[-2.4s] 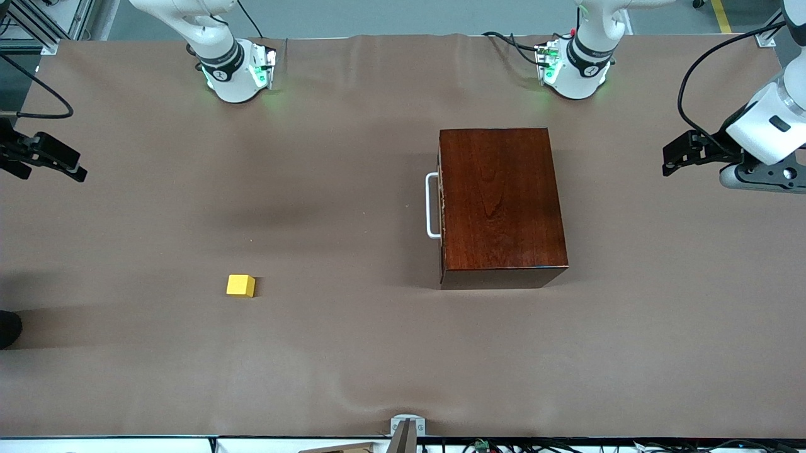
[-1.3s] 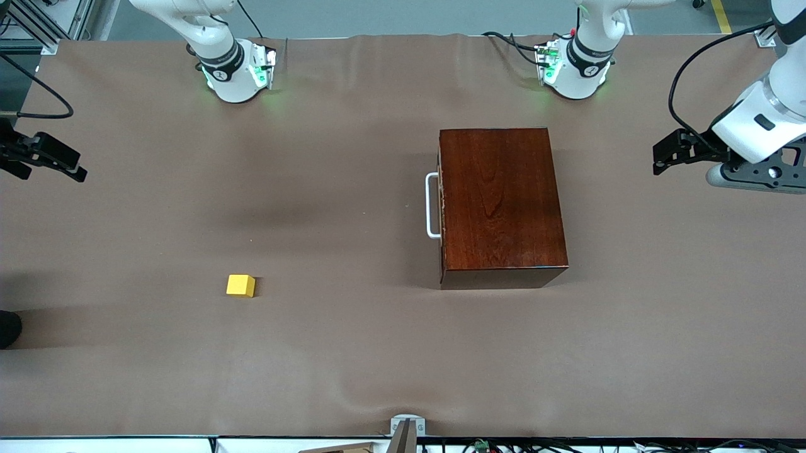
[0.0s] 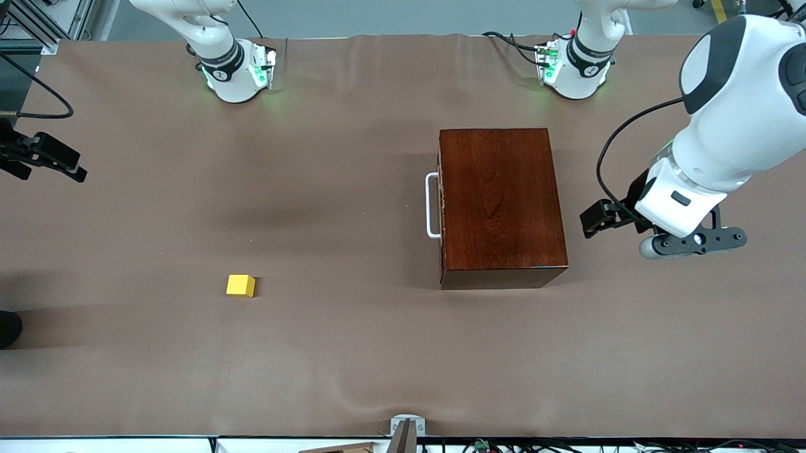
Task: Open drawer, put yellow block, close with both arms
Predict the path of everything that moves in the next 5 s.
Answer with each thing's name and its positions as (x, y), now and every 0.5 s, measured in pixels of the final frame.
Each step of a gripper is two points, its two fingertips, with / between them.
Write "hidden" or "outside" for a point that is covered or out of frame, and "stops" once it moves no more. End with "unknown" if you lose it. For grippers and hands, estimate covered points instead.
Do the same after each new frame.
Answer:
robot's left gripper: (587, 234)/(635, 229) (566, 250)/(612, 242) (543, 271)/(586, 259) (501, 288)/(539, 270) (431, 267)/(467, 246) (393, 231)/(431, 215) (384, 221)/(422, 208) (379, 225)/(416, 212) (381, 217)/(419, 208) (382, 212)/(419, 204) (392, 209)/(427, 201)

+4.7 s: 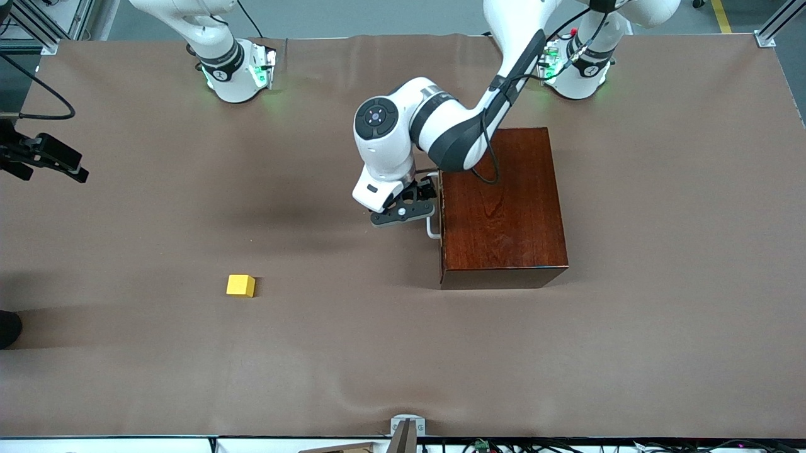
wooden drawer with white handle: (494, 208) (494, 208) (494, 208) (494, 208) (494, 208) (494, 208) (492, 208) (487, 208) (477, 208) (467, 208) (459, 208)
robot's left gripper: (386, 212)/(422, 204) (394, 207)/(429, 199) (394, 204)/(428, 197) (397, 203)/(431, 195) (397, 204)/(430, 196) (396, 204)/(429, 196) (395, 207)/(429, 200) (390, 213)/(424, 208) (380, 212)/(414, 206) (364, 211)/(399, 207) (357, 210)/(393, 207)

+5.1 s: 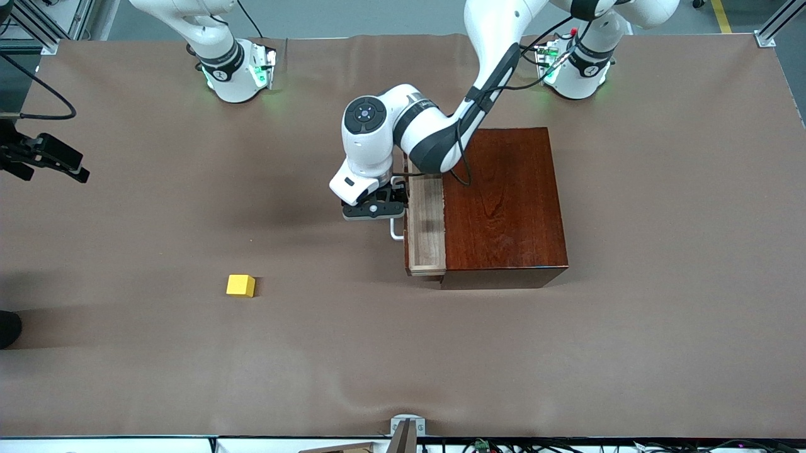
wooden drawer with white handle: (458, 208) (458, 208) (457, 208) (448, 208) (436, 208) stops
robot's left gripper: (357, 210)/(392, 207) (356, 210)/(392, 208) (356, 210)/(391, 209) (354, 210)/(390, 209) (333, 204)/(368, 206) (321, 203)/(359, 206) (360, 239)/(401, 236) (441, 281)/(480, 267) (525, 308)/(559, 285) (573, 307)/(607, 284) (639, 294)/(677, 274)
robot's right gripper: (33, 176)/(84, 178) (33, 176)/(84, 178) (33, 176)/(84, 178) (33, 176)/(85, 178) (33, 176)/(85, 178) (33, 176)/(85, 178) (34, 176)/(86, 179) (92, 189)/(142, 187) (151, 226)/(196, 226) (190, 272)/(229, 274) (208, 284)/(242, 287)

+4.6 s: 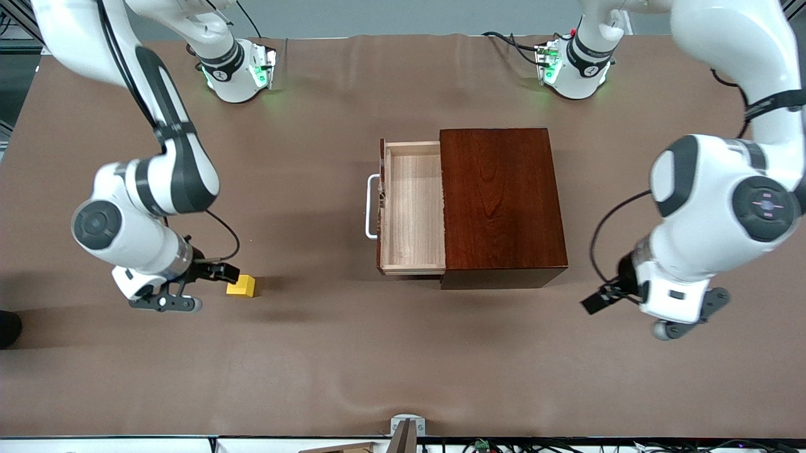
yellow block: (241, 286) (241, 286) (240, 286) (228, 283) (185, 245) (245, 227) (331, 224) (417, 222) (416, 230) (414, 238) (412, 240)
robot's left gripper: (590, 307)/(624, 284) (648, 286)/(687, 267) (640, 242)/(680, 228) (643, 206)/(687, 200) (655, 188)/(705, 188) (646, 183)/(696, 185) (644, 182)/(694, 185) (643, 184)/(693, 186) stops
robot's right gripper: (195, 278)/(232, 281) (212, 286)/(246, 288) (222, 286)/(251, 289) (221, 289)/(241, 290) (173, 248)/(198, 249) (254, 213)/(281, 217) (371, 203)/(396, 206) (396, 230)/(419, 232) (399, 241)/(421, 244) (399, 241)/(425, 245) (391, 235)/(428, 241)

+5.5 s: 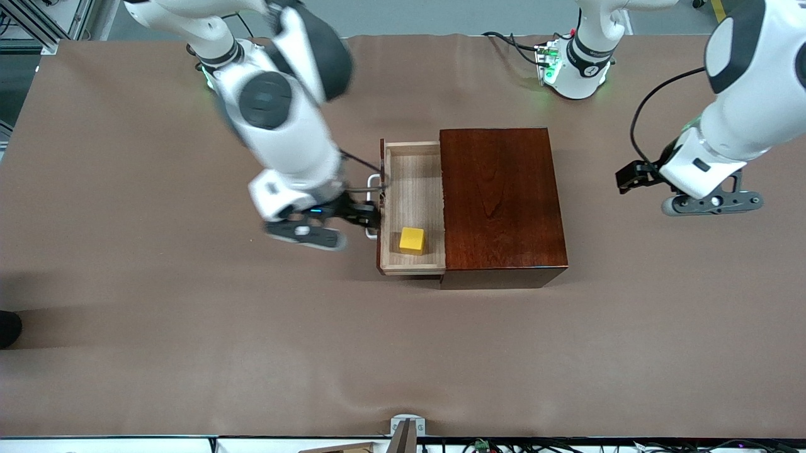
robot's left gripper: (622, 190)/(670, 187) (580, 194)/(624, 185) (510, 195)/(551, 181) (458, 200)/(493, 178) (422, 202)/(451, 175) (389, 200)/(411, 169) (369, 200)/(378, 167) (363, 210)/(366, 178) (371, 220)/(371, 188) (372, 219)/(374, 186) (372, 217)/(377, 184)
robot's right gripper: (327, 221)/(370, 230) (174, 211)/(222, 215) (58, 176)/(111, 178) (29, 166)/(82, 169) (32, 166)/(85, 168) (28, 165)/(82, 167) stops

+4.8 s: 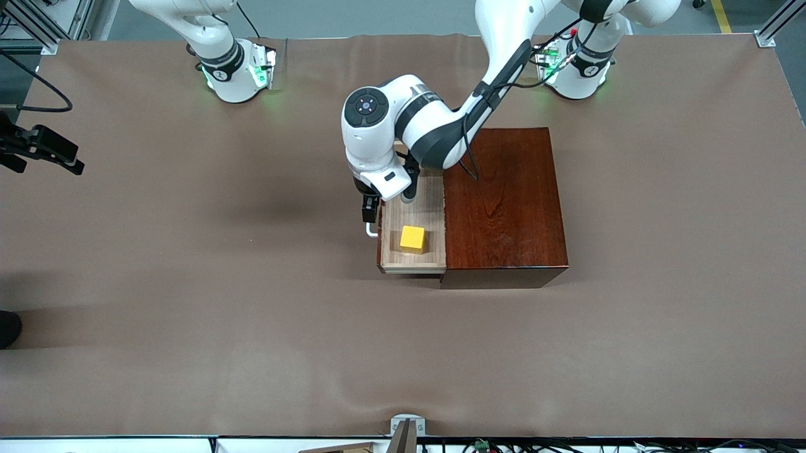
wooden drawer with white handle: (435, 206) (449, 207) (462, 208) (480, 208) (494, 208) stops
yellow block: (413, 239) (429, 240) (442, 240) hidden hidden hidden hidden hidden hidden hidden hidden
robot's left gripper: (371, 217)/(376, 184) (384, 219)/(388, 186) (402, 222)/(403, 187) (420, 224)/(420, 189) (436, 226)/(434, 191) (441, 228)/(438, 193) (438, 231)/(435, 195) (457, 234)/(453, 194) (541, 257)/(536, 212) (596, 247)/(594, 202) (669, 235)/(672, 191)

